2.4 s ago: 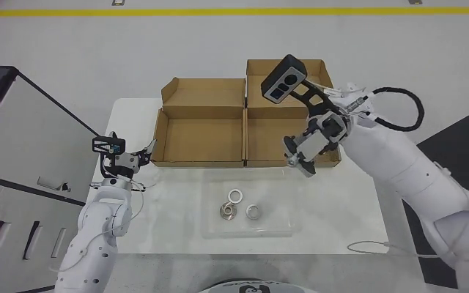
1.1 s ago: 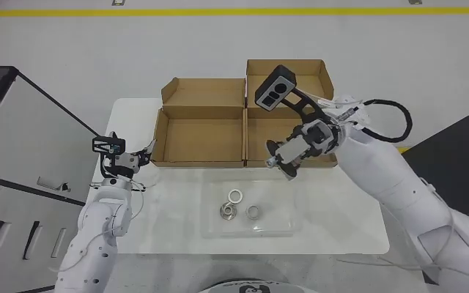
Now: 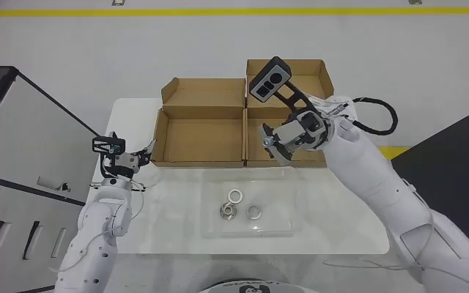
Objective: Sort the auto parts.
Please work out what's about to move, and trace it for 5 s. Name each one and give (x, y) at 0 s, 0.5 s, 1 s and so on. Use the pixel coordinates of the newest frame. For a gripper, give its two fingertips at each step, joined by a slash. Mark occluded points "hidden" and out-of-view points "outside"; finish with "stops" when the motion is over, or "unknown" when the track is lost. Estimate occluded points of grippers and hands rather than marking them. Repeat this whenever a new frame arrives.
small silver bolt: (268, 141) (265, 140) (261, 139) (262, 111) (279, 98) (289, 106) (290, 111) (287, 114) hidden hidden hidden
robot's right gripper: (271, 144)/(270, 145) (265, 143)/(264, 143) (265, 143)/(264, 143) (260, 104)/(260, 105) (278, 102)/(278, 103) (289, 109)/(289, 109) (290, 117)/(290, 117) (286, 130)/(286, 130) (285, 138)/(286, 138) (289, 141)/(290, 141) (291, 140)/(291, 140)

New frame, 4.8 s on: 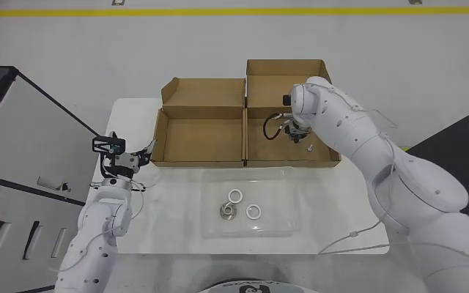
robot's left gripper: (109, 136)/(156, 142) (109, 136)/(156, 142) (109, 136)/(156, 142) (109, 136)/(156, 142) (109, 136)/(156, 142) (109, 136)/(156, 142) (109, 136)/(156, 142) (109, 136)/(156, 142) (109, 136)/(156, 142) (128, 111)/(177, 134) (178, 114)/(212, 155)
robot's right gripper: (292, 141)/(292, 141) (291, 143)/(291, 143) (279, 141)/(302, 143) (269, 129)/(307, 135) (266, 120)/(299, 133) (302, 122)/(302, 145) (360, 120)/(329, 146) (370, 122)/(334, 147) stops

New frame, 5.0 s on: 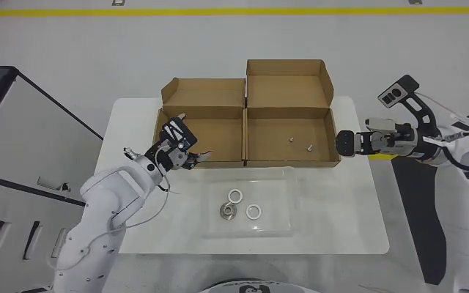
robot's left gripper: (178, 114)/(212, 155) (213, 127)/(230, 174) (227, 136)/(236, 184) (227, 136)/(236, 183) (245, 151)/(248, 200) (254, 166)/(251, 216) (257, 173)/(249, 221) (260, 177)/(251, 223) (258, 184)/(251, 219) (257, 188)/(252, 215) (256, 193)/(253, 213)

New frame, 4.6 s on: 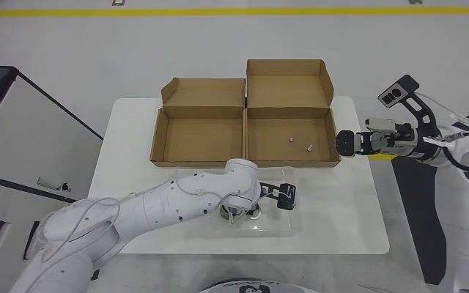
silver metal ring: (254, 212) (254, 212) (254, 212) (253, 212) (255, 209) (263, 199) (266, 191) (254, 185) (232, 176) (204, 168) (183, 173)
robot's left gripper: (257, 189)/(252, 215) (256, 193)/(252, 213) (255, 198)/(252, 214) (253, 203)/(251, 212) (254, 205)/(254, 205) (264, 192)/(264, 193) (268, 180)/(268, 181) (257, 173)/(257, 174) (236, 161)/(236, 162) (205, 153)/(205, 155) (184, 153)/(184, 155)

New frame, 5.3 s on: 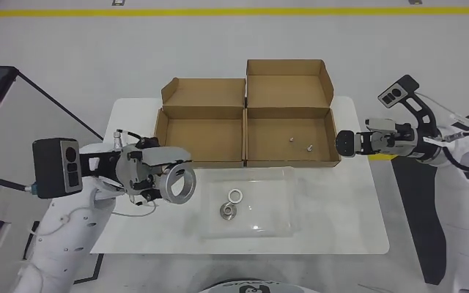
silver metal ring: (178, 183) (179, 190) (179, 190) (179, 190) (178, 189) (173, 184) (169, 179) (161, 174) (141, 170) (146, 168) (134, 168)
robot's left gripper: (178, 163)/(179, 165) (179, 170)/(179, 171) (179, 170)/(179, 171) (179, 170)/(179, 171) (179, 170)/(179, 171) (179, 170)/(179, 171) (179, 170)/(179, 171) (154, 145)/(155, 147) (117, 140)/(117, 142) (167, 146)/(167, 148) (116, 140)/(116, 143)

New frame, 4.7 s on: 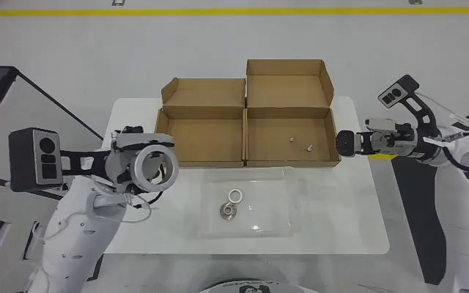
silver metal ring: (155, 168) (120, 168) (177, 188) (148, 185) (156, 178) (164, 171) (216, 120) (234, 109) (230, 117) (226, 121) (224, 125)
robot's left gripper: (152, 143)/(152, 145) (116, 141)/(116, 144) (176, 163)/(176, 165) (144, 157)/(144, 159) (144, 157)/(144, 159) (151, 154)/(151, 156) (222, 85)/(222, 86) (233, 102)/(233, 103) (236, 110)/(236, 111) (230, 116)/(229, 117) (224, 120)/(224, 120)

